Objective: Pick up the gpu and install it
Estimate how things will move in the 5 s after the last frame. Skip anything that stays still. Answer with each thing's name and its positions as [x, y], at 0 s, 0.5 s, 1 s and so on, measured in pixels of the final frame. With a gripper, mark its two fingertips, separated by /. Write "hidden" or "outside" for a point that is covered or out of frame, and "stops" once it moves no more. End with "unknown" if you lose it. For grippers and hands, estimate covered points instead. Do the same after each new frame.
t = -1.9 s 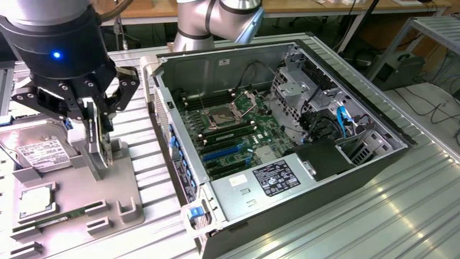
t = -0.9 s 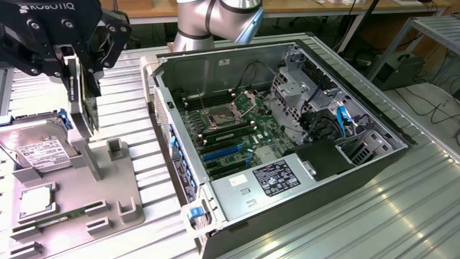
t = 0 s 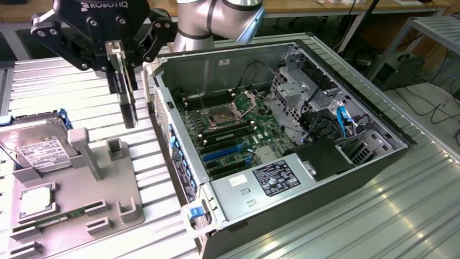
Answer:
graphics card: [124, 87] [132, 86] [138, 85] [143, 84] [149, 83] [155, 82] [163, 80] [171, 79] [178, 78] [184, 77] [189, 76]
gripper: [132, 87]/[117, 89] [137, 86]/[123, 88] [144, 85]/[130, 87] [148, 84]/[134, 86] [153, 83]/[139, 85] [159, 82]/[146, 84] [166, 81]/[153, 83] [173, 80]/[160, 82] [179, 79]/[166, 81] [185, 78]/[172, 80] [189, 77]/[177, 79]

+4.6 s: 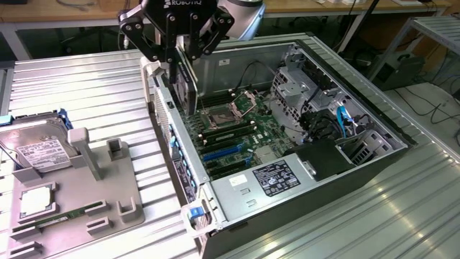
graphics card: [185, 77] [190, 76] [195, 75] [200, 74] [206, 73] [211, 73] [216, 72] [221, 71] [227, 70] [232, 69] [239, 68]
gripper: [186, 78]/[173, 80] [190, 77]/[178, 79] [195, 77]/[182, 78] [200, 76]/[188, 78] [205, 75]/[193, 77] [210, 74]/[199, 76] [215, 73]/[204, 75] [220, 72]/[209, 74] [225, 72]/[214, 73] [230, 71]/[219, 73] [234, 70]/[224, 72]

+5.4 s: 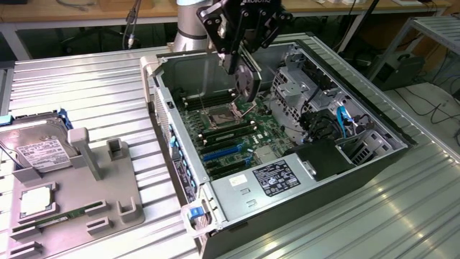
graphics card: [244, 68] [252, 66] [258, 65] [266, 64] [274, 63] [277, 62] stops
gripper: [240, 69]/[229, 71] [247, 68]/[237, 70] [254, 67]/[245, 69] [263, 66]/[254, 67] [272, 64]/[263, 66] [277, 63]/[268, 65] stops

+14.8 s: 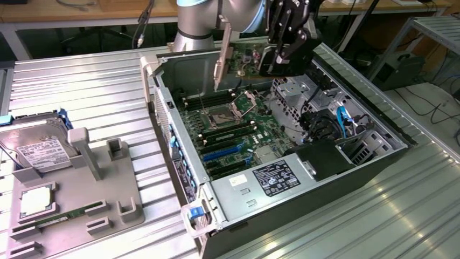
graphics card: [264, 58] [264, 59] [264, 60] [264, 62] [263, 64] [262, 66] [262, 67] [262, 68] [261, 69] stops
gripper: [269, 65]/[273, 72] [270, 65]/[274, 71] [269, 64]/[274, 71] [268, 65]/[274, 71] [268, 67]/[273, 73] [267, 69]/[272, 75] [266, 70]/[272, 76] [266, 71]/[271, 77] [266, 72]/[271, 78] stops

